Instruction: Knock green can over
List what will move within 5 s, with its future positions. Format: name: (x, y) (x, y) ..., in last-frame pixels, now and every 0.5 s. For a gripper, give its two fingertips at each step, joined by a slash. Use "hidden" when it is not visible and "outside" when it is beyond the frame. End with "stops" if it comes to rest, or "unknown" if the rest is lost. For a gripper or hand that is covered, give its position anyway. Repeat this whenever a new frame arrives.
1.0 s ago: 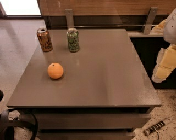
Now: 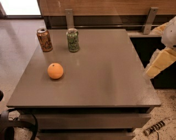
robot gripper: (146, 77)/(153, 30) (131, 66)/(147, 27) (115, 44)/(141, 9) (115, 43)/(142, 7) (105, 43)/(130, 13) (90, 44)/(113, 20) (78, 46)/(98, 25) (70, 48)/(90, 29) (66, 49)/(85, 31) (67, 45)/(79, 34) (67, 43)/(75, 36)

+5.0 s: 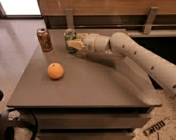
green soda can: (71, 41) (70, 41) (70, 39) (74, 30) (79, 27) (84, 28) (87, 35) (89, 42) (89, 47) (87, 48) (87, 48)
robot gripper: (67, 43)/(75, 36) (66, 43)/(74, 35) (67, 41)/(75, 33) (69, 32)/(76, 24) (74, 29)/(79, 22) (79, 31)/(83, 24) (82, 38)/(86, 31) (85, 45)/(88, 39) (84, 50)/(88, 43) (83, 51)/(86, 44) (82, 51)/(86, 44)

